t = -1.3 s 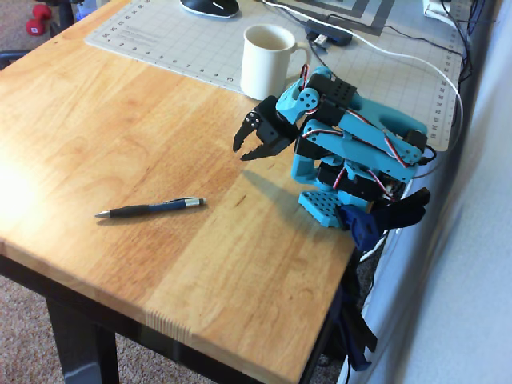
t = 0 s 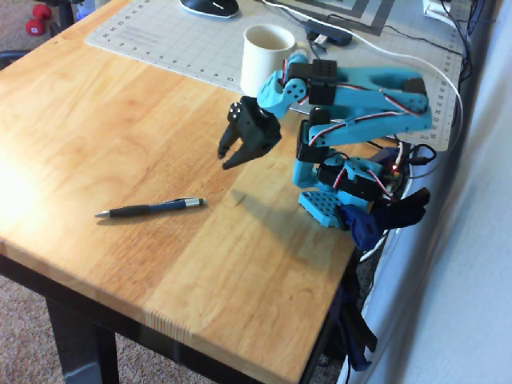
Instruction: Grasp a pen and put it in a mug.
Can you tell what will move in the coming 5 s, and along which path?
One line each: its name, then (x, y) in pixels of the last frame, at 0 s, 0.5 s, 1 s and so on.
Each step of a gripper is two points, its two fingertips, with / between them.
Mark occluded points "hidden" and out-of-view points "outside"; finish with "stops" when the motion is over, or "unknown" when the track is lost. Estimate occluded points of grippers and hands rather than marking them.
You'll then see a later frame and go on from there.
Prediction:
blue and black pen: (150, 209) (150, 209) (151, 209) (152, 210) (154, 211) (160, 177) (166, 142) (201, 74) (247, 16) (283, 3) (280, 23)
gripper: (222, 168)/(219, 161) (183, 188)/(184, 175) (162, 214)/(164, 201) (161, 218)/(163, 209) (161, 218)/(162, 213) (164, 180)/(164, 174) (177, 137)/(172, 130) (203, 68)/(198, 66) (249, 8)/(242, 10) outside (285, 17)/(278, 18)

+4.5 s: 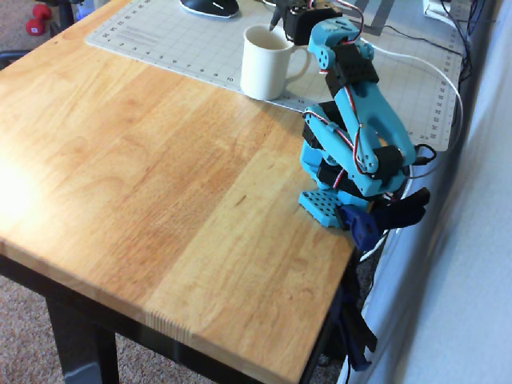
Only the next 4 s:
blue and black pen: (283, 3) (280, 23) (278, 35) hidden (266, 62) stops
gripper: outside (285, 17)/(278, 18) (283, 29)/(270, 29) (257, 36)/(246, 27) (217, 75)/(213, 68) (213, 126)/(211, 123) (239, 152)/(236, 149) (242, 158)/(239, 156) (242, 158)/(239, 156)

